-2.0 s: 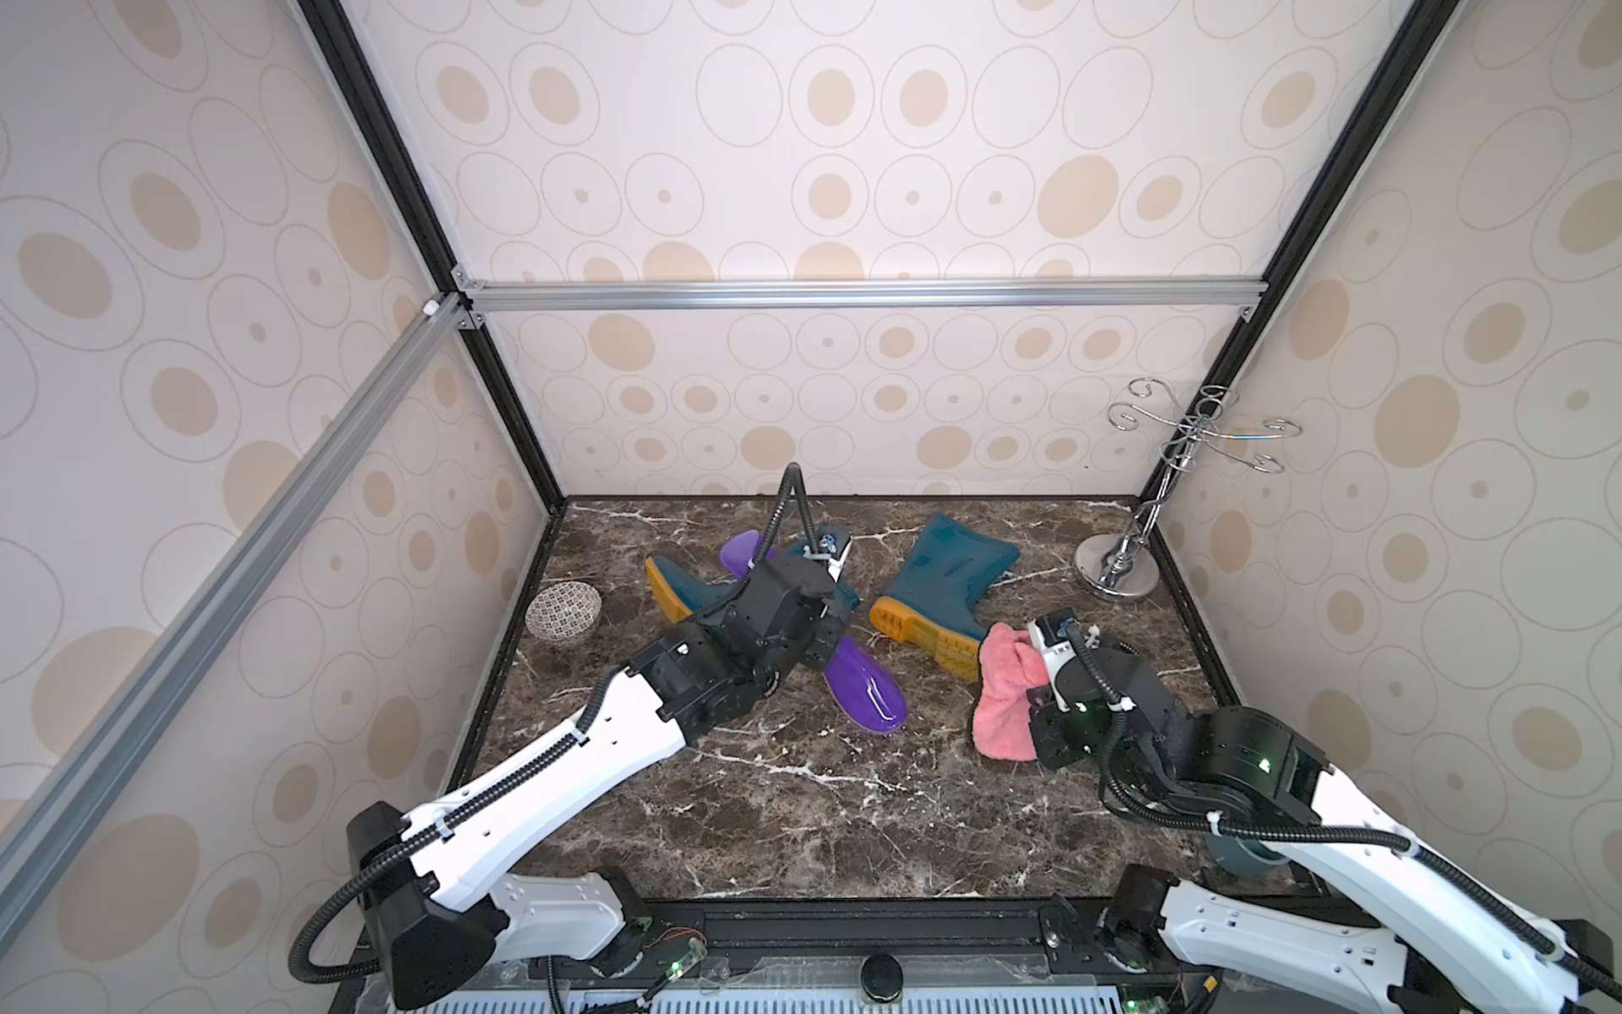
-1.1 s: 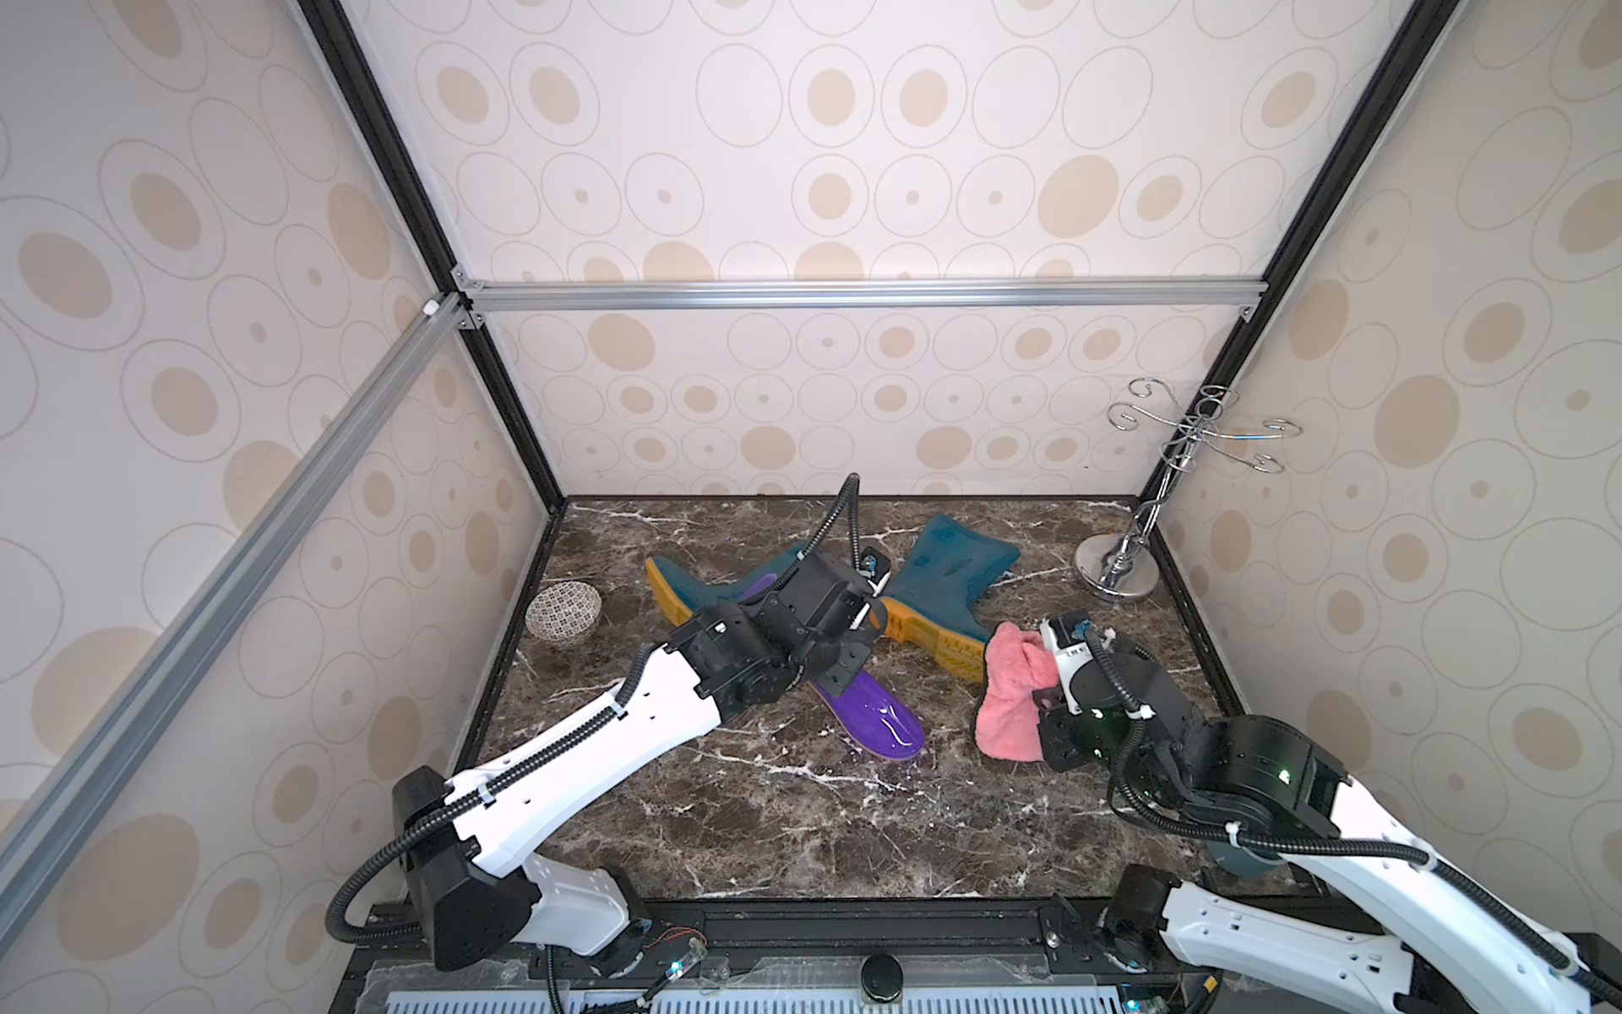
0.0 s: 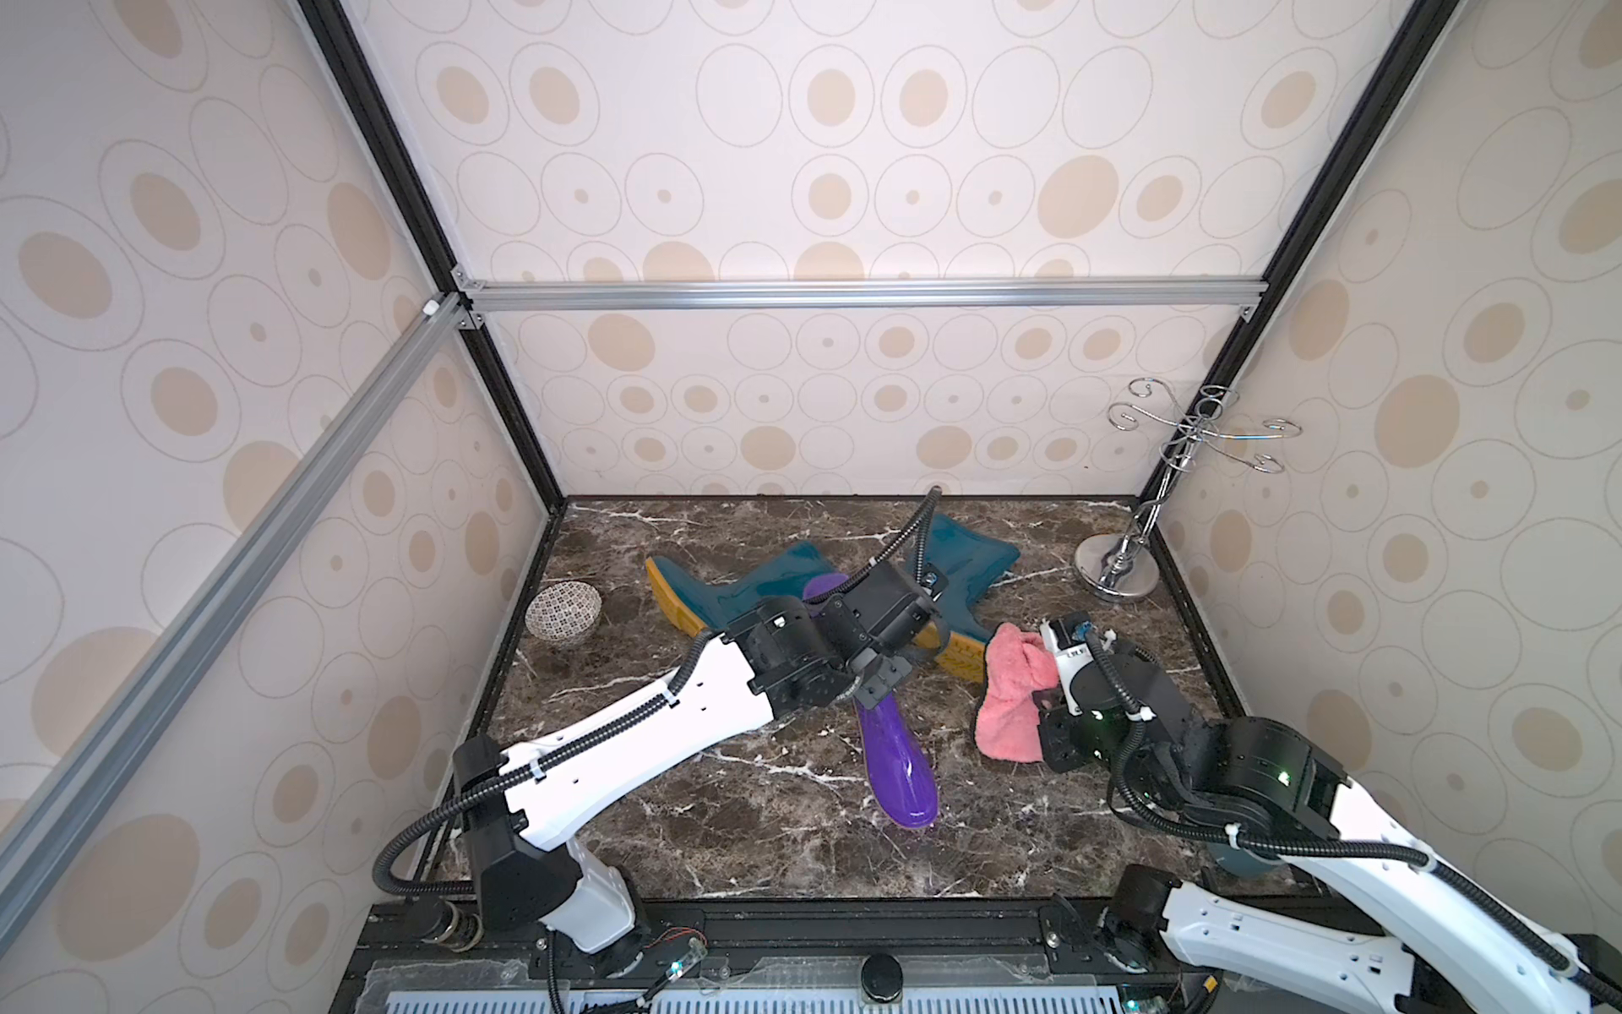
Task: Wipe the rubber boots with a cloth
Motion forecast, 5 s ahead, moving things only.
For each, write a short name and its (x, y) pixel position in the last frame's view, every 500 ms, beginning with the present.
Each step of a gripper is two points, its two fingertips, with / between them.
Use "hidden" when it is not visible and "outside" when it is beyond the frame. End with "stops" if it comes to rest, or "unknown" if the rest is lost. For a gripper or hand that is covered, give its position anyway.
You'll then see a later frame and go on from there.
teal boot with yellow sole: (740, 606) (740, 606) (740, 606) (740, 606) (740, 606) (740, 606) (740, 606) (742, 607) (744, 614) (732, 642) (711, 682)
pink cloth: (1016, 692) (1018, 692) (1019, 692) (1019, 690) (1007, 678) (1007, 657) (1006, 622) (1001, 615) (1001, 614) (911, 600) (760, 577)
robot's left gripper: (874, 642)/(874, 642) (874, 635)/(896, 657) (879, 599)/(926, 637) (819, 539)/(894, 575) (656, 580)/(726, 565) (654, 661)/(706, 635) (673, 653)/(711, 628) (692, 651)/(719, 634) (700, 645)/(715, 635) (673, 677)/(688, 666) (649, 725)/(664, 713)
robot's right gripper: (1042, 692)/(1043, 692) (1045, 691)/(1046, 691) (1046, 691)/(1047, 691) (1051, 685)/(1051, 685) (1034, 676)/(1035, 675) (1027, 659)/(1028, 659) (1030, 620)/(1031, 620) (1023, 615)/(1024, 615) (1024, 615)/(1025, 615) (991, 584)/(992, 584) (783, 549)/(784, 549)

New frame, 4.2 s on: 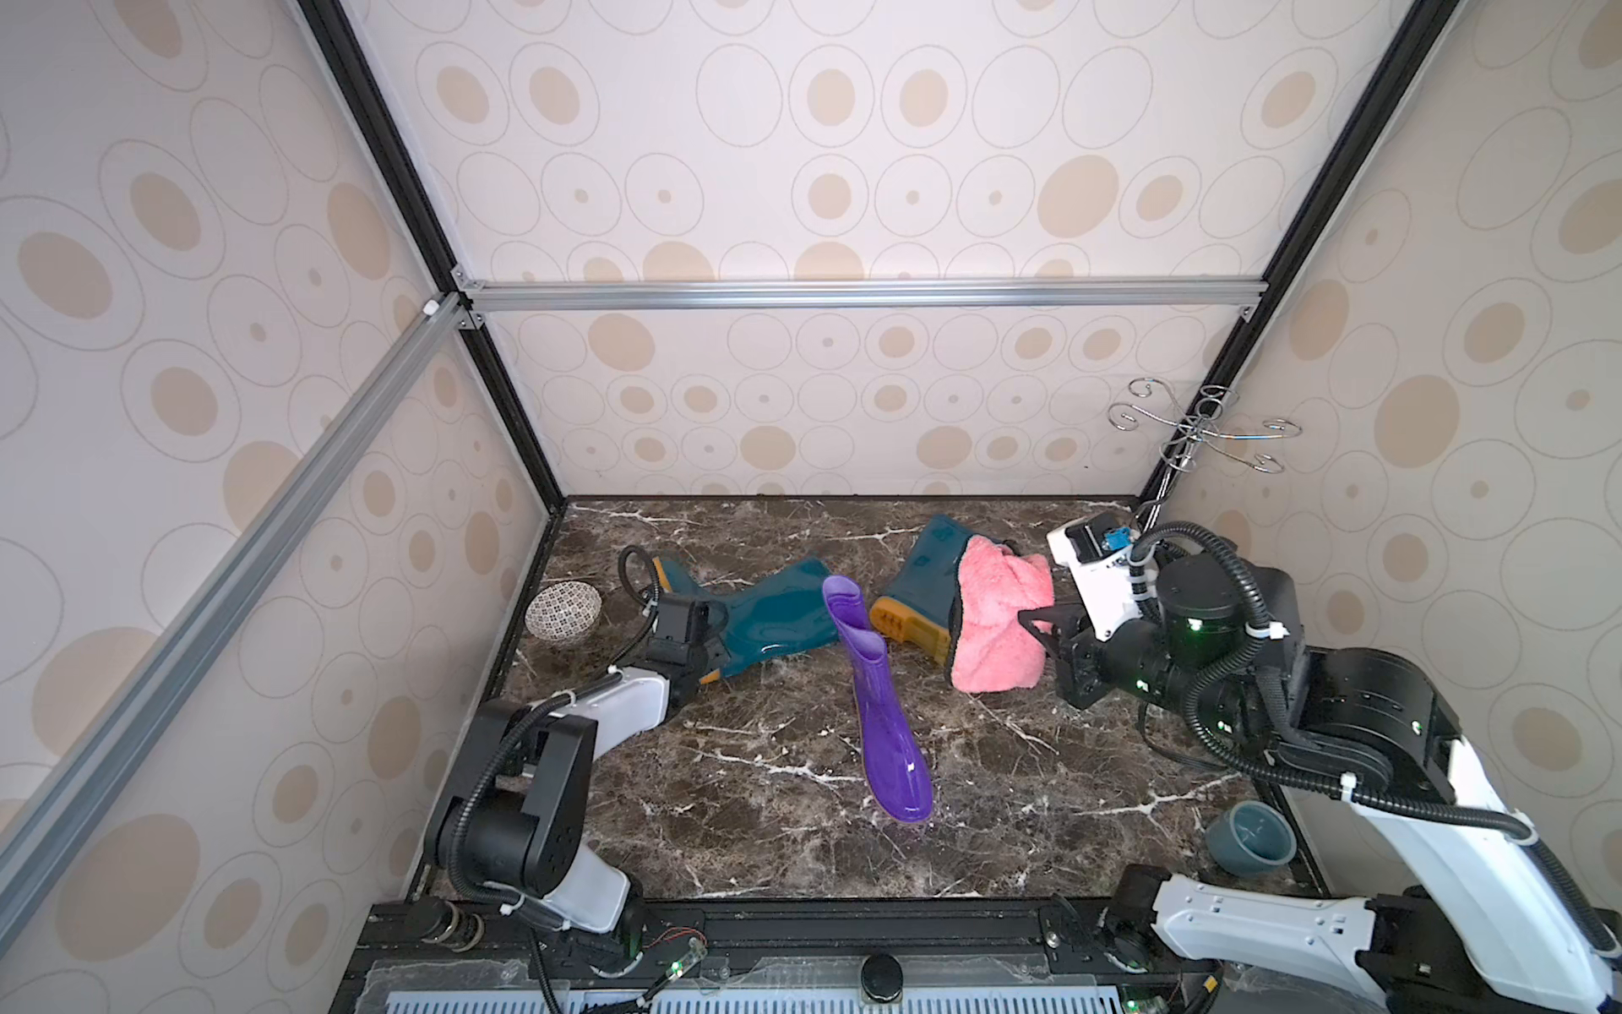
teal boot with yellow sole: (745, 619) (724, 658) (706, 691) (703, 696) (702, 697) (702, 697) (702, 697) (702, 697) (702, 697) (704, 698) (714, 701)
pink cloth: (1001, 613) (850, 591) (723, 582) (689, 625) (686, 682) (715, 695) (762, 673) (731, 700) (715, 702) (742, 675) (679, 694)
robot's left gripper: (693, 652)/(707, 642) (661, 705)/(677, 694) (644, 734)/(660, 721) (641, 742)/(656, 730) (646, 747)/(661, 734) (647, 747)/(661, 735) (647, 747)/(661, 734) (647, 746)/(661, 734) (647, 746)/(662, 733) (651, 746)/(665, 734) (663, 750)/(676, 739)
robot's right gripper: (1025, 613)/(1026, 612) (914, 560)/(915, 559) (723, 565)/(724, 564) (695, 609)/(696, 609) (693, 675)/(694, 675) (736, 699)/(737, 699) (790, 648)/(791, 648) (735, 712)/(735, 711) (706, 715)/(706, 715) (763, 671)/(764, 671) (659, 688)/(659, 688)

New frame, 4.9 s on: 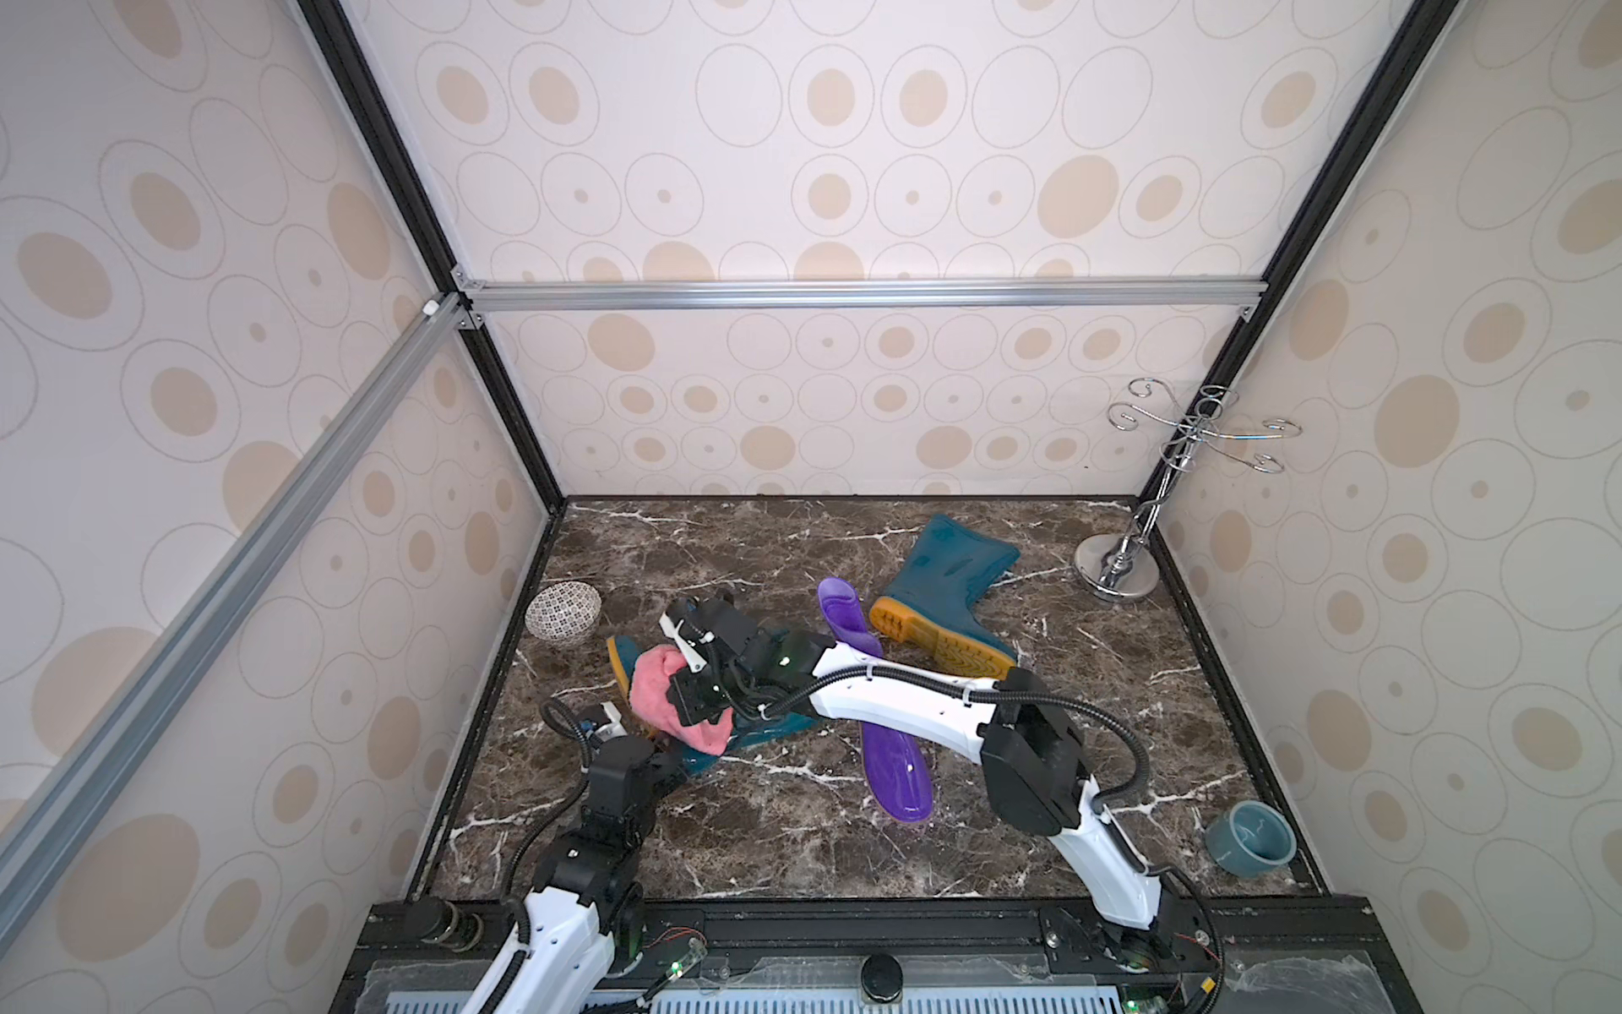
teal boot with yellow sole: (710, 700) (733, 708) stops
pink cloth: (679, 697) (679, 681) (682, 679) (702, 698) (692, 699) (711, 694) (720, 713) (724, 730) (770, 716) (769, 726) (738, 743)
robot's right gripper: (674, 693)/(674, 693) (652, 657)/(653, 657) (671, 676)/(671, 676) (721, 706)/(722, 706) (692, 701)/(693, 701) (688, 674)/(689, 674) (735, 727)/(736, 726) (735, 743)/(735, 742) (789, 704)/(789, 703) (812, 729)/(813, 729) (730, 743)/(730, 743)

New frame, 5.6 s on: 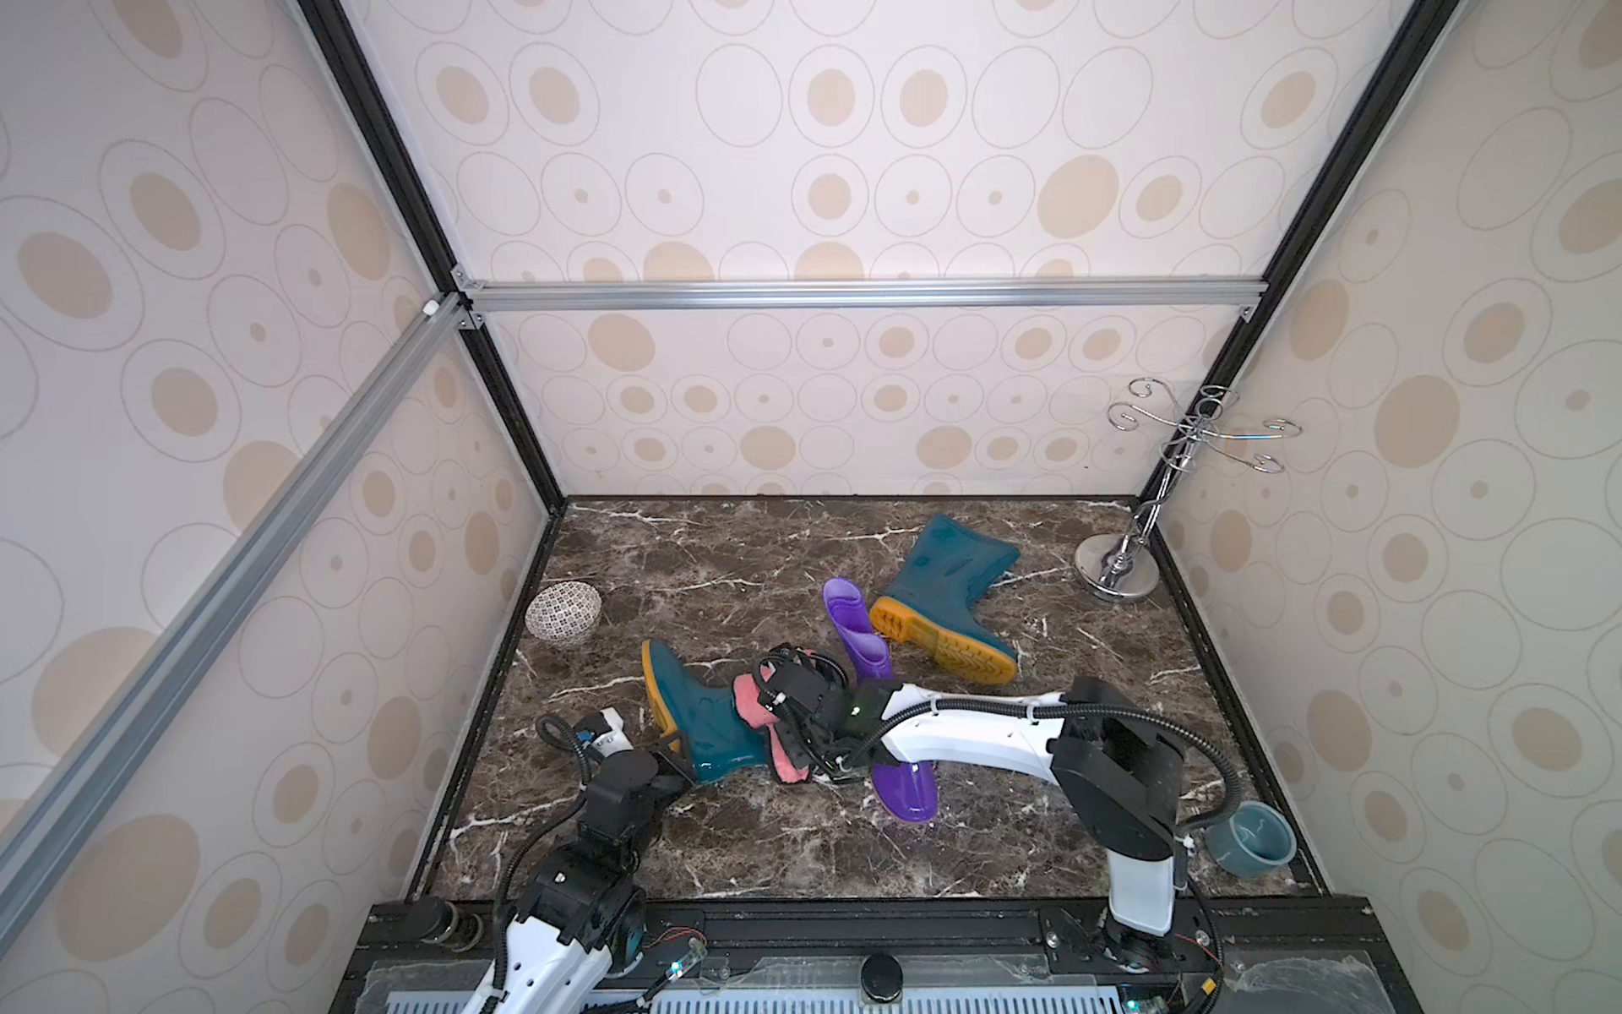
pink cloth: (775, 725) (793, 728) (750, 734) (763, 734) (776, 745) (732, 786) (770, 750) (783, 743) (755, 741) (785, 737) (746, 770)
robot's right gripper: (803, 721)/(804, 720) (812, 726)/(812, 725) (700, 748)/(701, 747) (794, 716)/(794, 715) (792, 735)/(792, 734) (716, 781)/(716, 780) (796, 732)/(797, 731) (782, 726)/(782, 725) (726, 738)/(727, 737) (806, 714)/(806, 714) (728, 759)/(728, 758)

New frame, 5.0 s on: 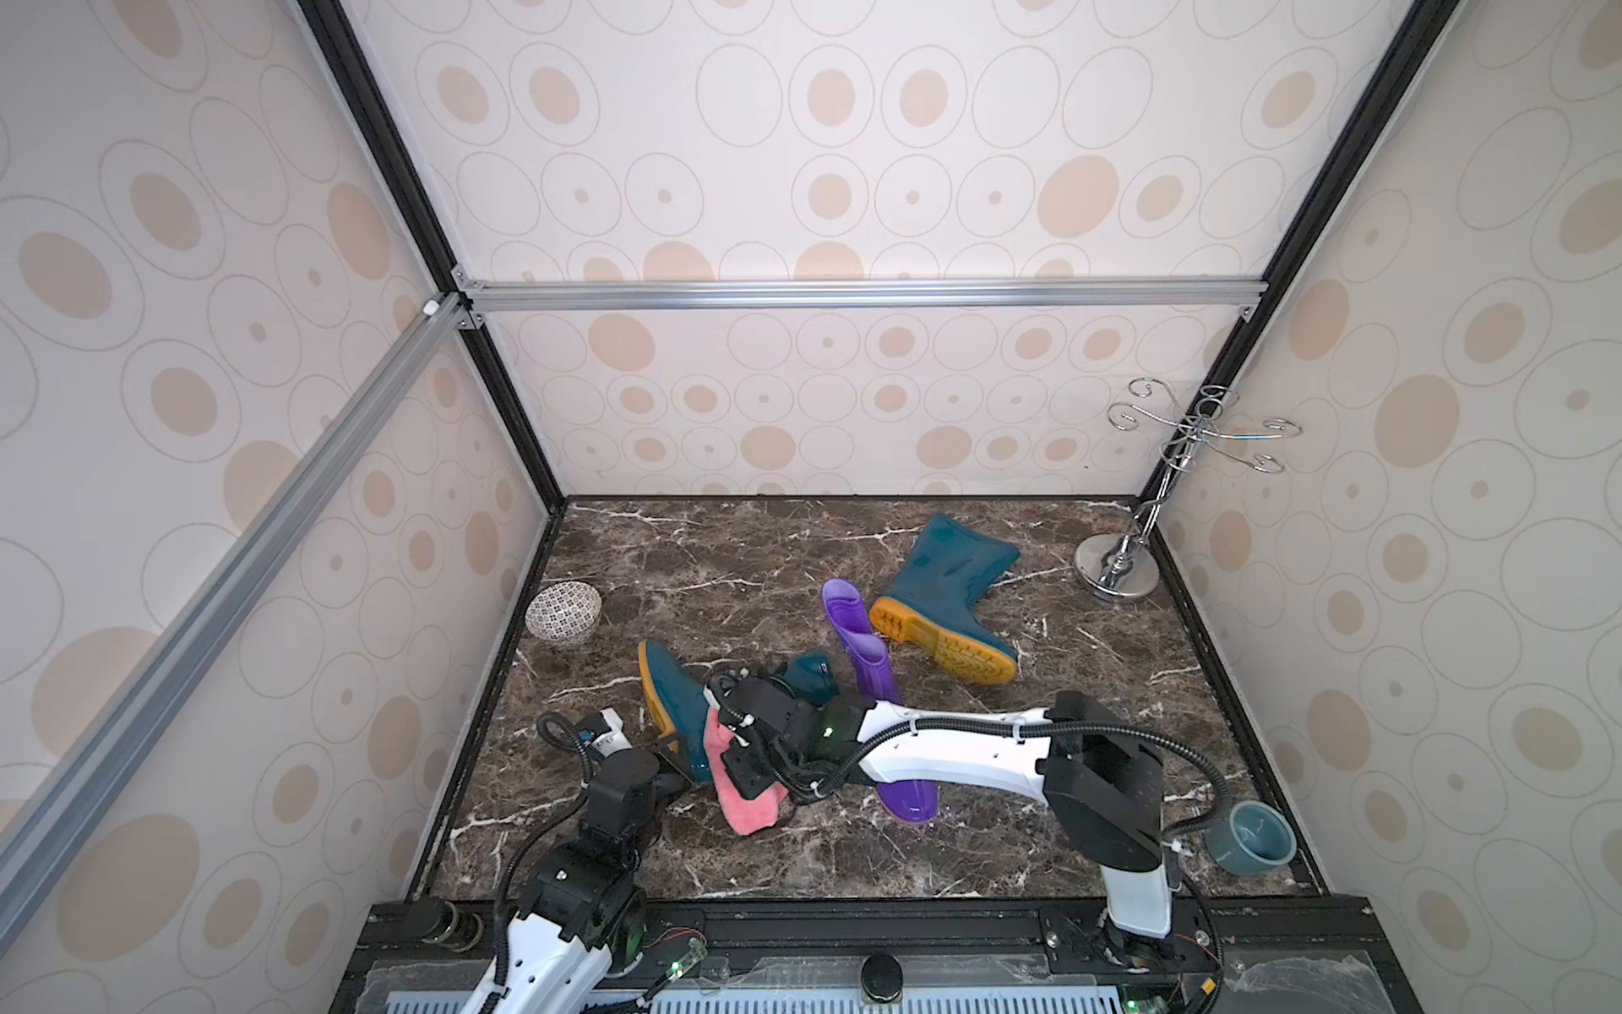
pink cloth: (748, 771) (722, 755) (719, 788) (709, 806) (734, 780) (715, 792) (778, 758) (780, 735) (773, 719) (777, 700) (780, 681)
robot's right gripper: (733, 757)/(734, 756) (719, 736)/(719, 736) (745, 791)/(745, 790) (695, 808)/(696, 808) (754, 766)/(755, 765) (710, 776)/(711, 775) (793, 743)/(794, 742) (795, 713)/(796, 713) (740, 699)/(740, 698) (752, 731)/(753, 731) (795, 674)/(796, 674)

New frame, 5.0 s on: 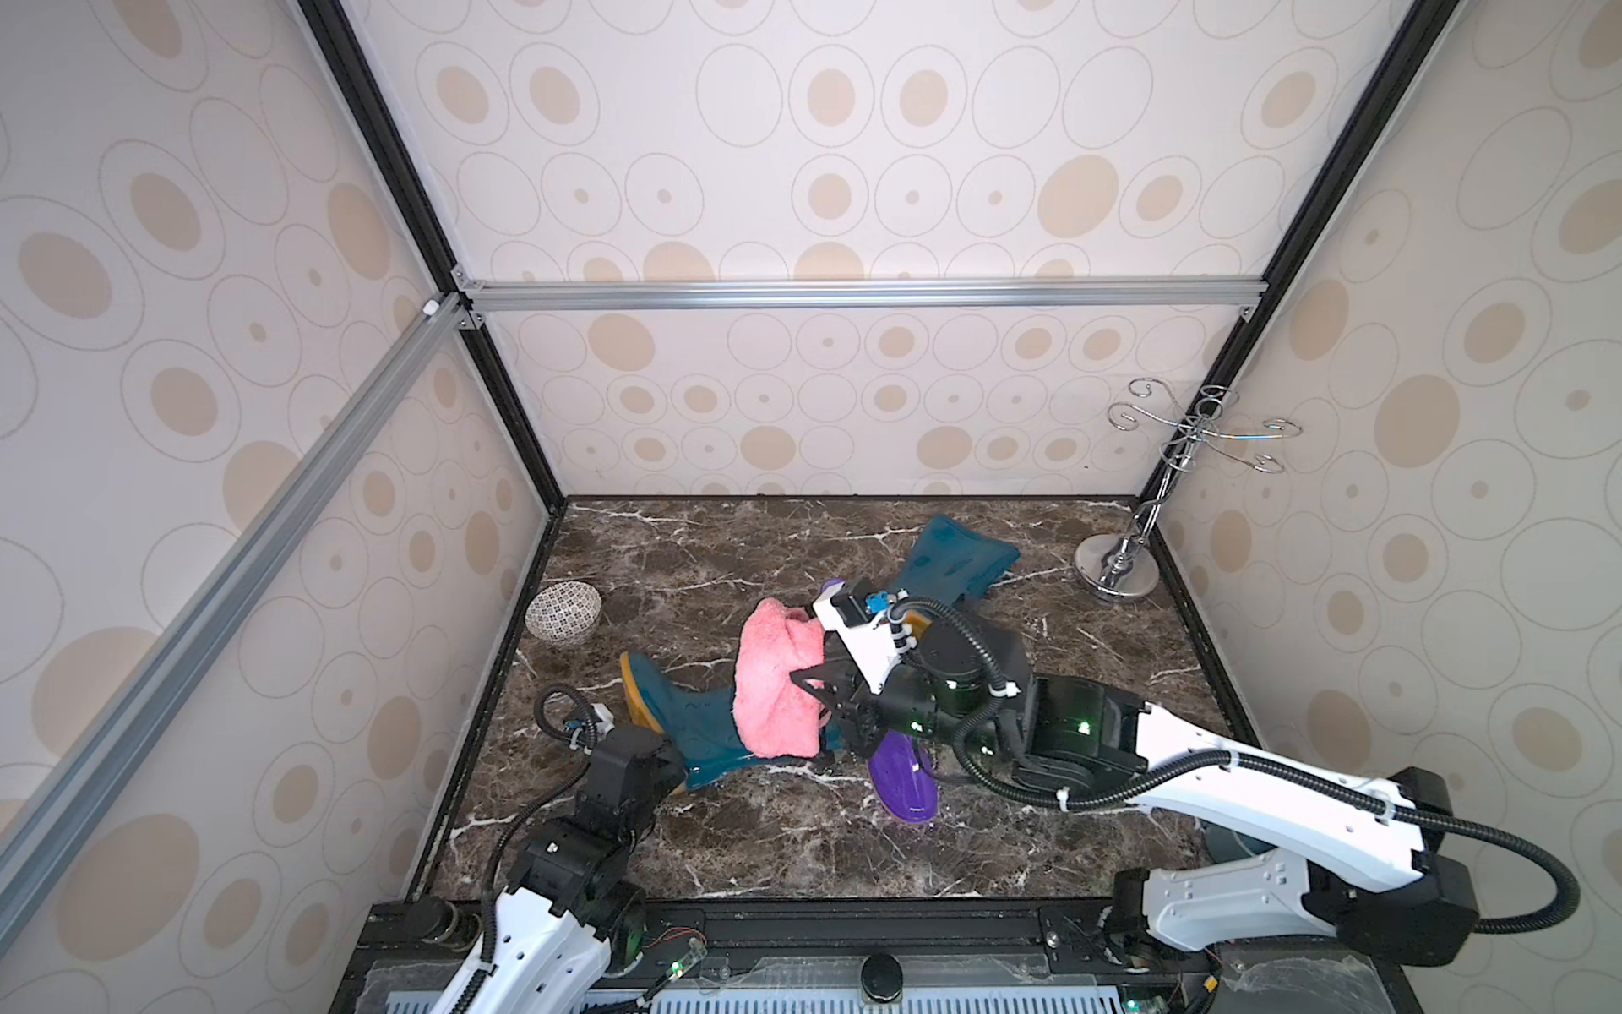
teal boot with yellow sole: (717, 717) (702, 681) (687, 644) (673, 622) (660, 605) (654, 593) (682, 603) (639, 588) (677, 608) (700, 640) (711, 661)
pink cloth: (781, 679) (868, 640) (956, 601) (995, 605) (1022, 620) (1048, 633) (1070, 644) (1054, 644) (1072, 649) (1017, 660) (1000, 664)
robot's left gripper: (657, 755)/(669, 742) (642, 729)/(657, 717) (618, 663)/(639, 656) (588, 625)/(612, 623) (618, 600)/(640, 603) (662, 601)/(679, 608) (681, 604)/(698, 611) (636, 582)/(652, 589) (689, 615)/(704, 622) (716, 649)/(735, 653) (731, 686)/(749, 688)
robot's right gripper: (798, 672)/(798, 671) (871, 636)/(871, 635) (970, 600)/(971, 599) (1052, 592)/(1053, 592) (1063, 614)/(1064, 613) (1065, 630)/(1066, 630) (1090, 638)/(1091, 637) (1073, 638)/(1074, 638) (1092, 646)/(1093, 646) (1030, 655)/(1031, 655) (1016, 658)/(1017, 658)

